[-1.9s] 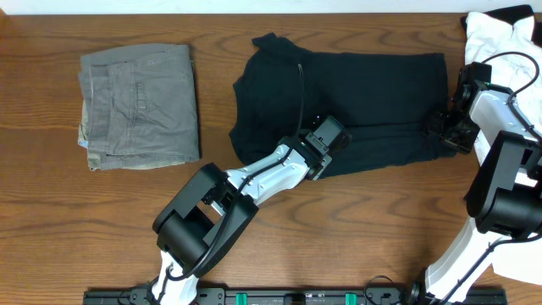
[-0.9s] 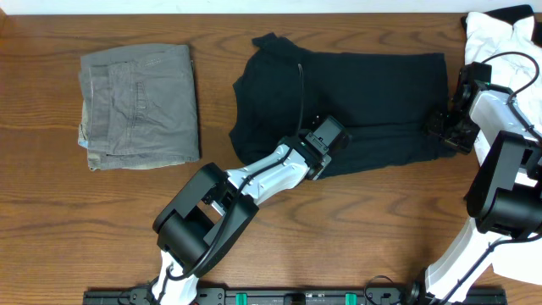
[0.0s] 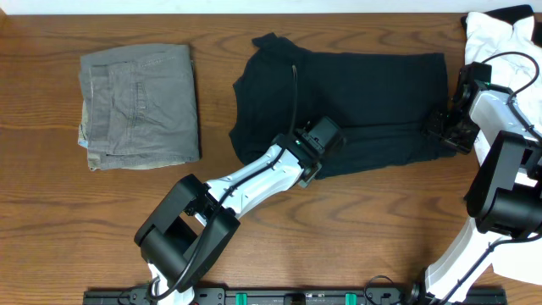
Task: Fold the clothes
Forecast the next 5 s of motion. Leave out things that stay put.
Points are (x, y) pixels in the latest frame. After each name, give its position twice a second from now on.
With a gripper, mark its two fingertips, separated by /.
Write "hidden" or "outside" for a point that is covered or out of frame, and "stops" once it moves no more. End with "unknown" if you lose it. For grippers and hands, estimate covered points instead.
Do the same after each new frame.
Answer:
robot's left gripper: (302, 158)/(303, 159) (295, 161)/(295, 162) (291, 183)/(292, 184) (279, 206)/(281, 208) (270, 215)/(271, 216) (303, 168)/(306, 170) (292, 150)/(296, 152) (294, 154)/(298, 155) (300, 176)/(303, 177) (298, 169)/(302, 170) (290, 161)/(303, 169)

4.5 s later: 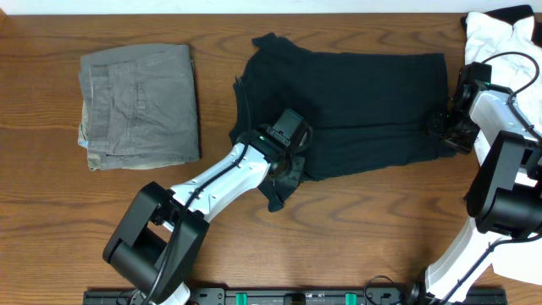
robot's left gripper: (298, 169)/(302, 170) (290, 161)/(303, 169) (291, 162)/(302, 170) (295, 165)/(297, 167) (293, 170)/(294, 170) (306, 191)/(306, 192) (316, 223)/(317, 223) (315, 201)/(317, 203) (287, 195)/(291, 197) (270, 189)/(273, 190) (285, 191)/(286, 191)

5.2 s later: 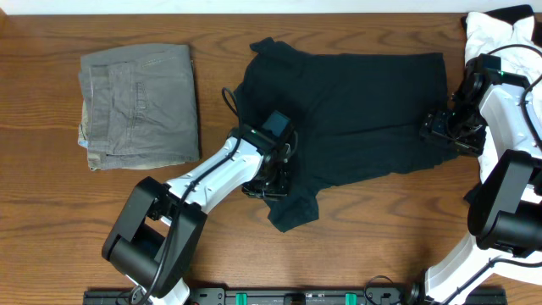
dark T-shirt: (334, 121) (334, 121) (334, 121) (334, 121) (334, 121) (329, 130) stops
robot's left gripper: (289, 193)/(289, 193) (276, 200)/(277, 200) (252, 199)/(253, 199) (274, 183)/(274, 183) (281, 194)/(282, 193) (244, 191)/(245, 191) (239, 187)/(240, 187) (238, 158)/(239, 158) (248, 159)/(249, 159) (261, 156)/(262, 156) (265, 172)/(267, 172)
robot's right gripper: (425, 138)/(459, 152) (424, 139)/(459, 153) (424, 139)/(459, 153) (424, 139)/(459, 153) (424, 139)/(459, 153) (424, 140)/(459, 154) (423, 158)/(457, 173) (411, 180)/(438, 196) (423, 187)/(423, 187) (433, 165)/(436, 167) (423, 143)/(430, 146)

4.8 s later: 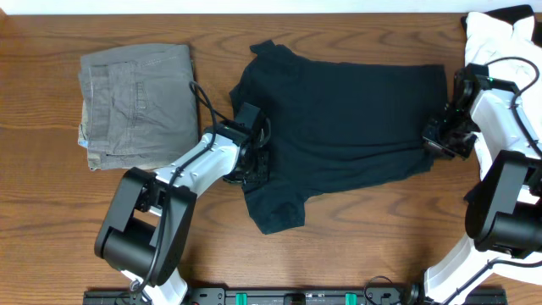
dark T-shirt: (331, 129) (326, 127) (322, 126) stops
robot's right gripper: (429, 153)/(434, 156) (407, 134)/(422, 142) (393, 114)/(409, 124) (399, 121)/(414, 132) (391, 115)/(405, 124) (380, 119)/(395, 127) (382, 113)/(398, 122) (376, 109)/(391, 118) (365, 102)/(381, 112) (371, 106)/(388, 115) (377, 103)/(391, 109)

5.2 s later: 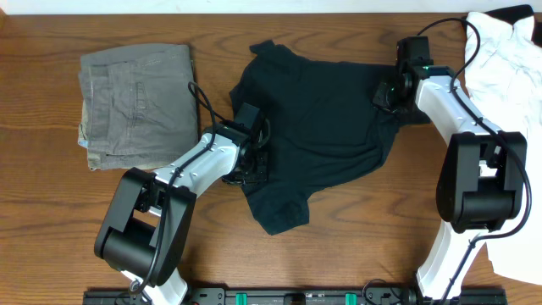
dark T-shirt: (318, 125) (318, 125) (318, 125) (324, 127) (331, 130) (336, 133) (338, 135) stops
robot's left gripper: (264, 173)/(266, 173) (264, 173)/(265, 173) (264, 173)/(265, 173) (264, 174)/(265, 174) (264, 174)/(265, 174) (263, 177)/(263, 177) (244, 192)/(245, 192) (244, 173)/(245, 173) (259, 174)/(259, 174) (251, 197)/(251, 197) (249, 164)/(250, 164)
robot's right gripper: (377, 102)/(390, 108) (376, 105)/(387, 110) (382, 113)/(382, 113) (413, 132)/(413, 132) (442, 168)/(442, 168) (453, 198)/(453, 198) (456, 202)/(457, 203) (447, 183)/(473, 199) (428, 155)/(451, 170) (426, 150)/(450, 165) (424, 139)/(445, 151)

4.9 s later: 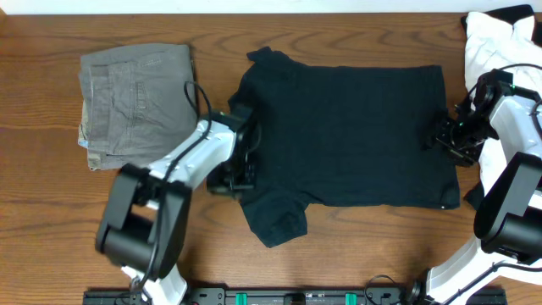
dark T-shirt: (336, 139) (335, 139) (335, 139) (335, 139) (335, 139) (335, 139) (335, 136) (335, 135) (335, 135) (339, 130) (341, 125)
robot's left gripper: (246, 191)/(247, 191) (204, 90)/(210, 90) (174, 97)/(220, 89) (174, 97)/(220, 89) (174, 97)/(220, 89) (174, 97)/(220, 89) (174, 97)/(220, 89) (174, 97)/(220, 89) (174, 97)/(220, 89) (174, 97)/(220, 89) (175, 87)/(221, 79)
robot's right gripper: (425, 147)/(446, 159) (364, 46)/(400, 45) (281, 37)/(281, 37) (283, 31)/(283, 31) (283, 54)/(283, 54) (283, 63)/(283, 63) (288, 60)/(288, 60) (299, 53)/(299, 53) (301, 52)/(301, 52) (320, 47)/(320, 47) (324, 33)/(337, 32)

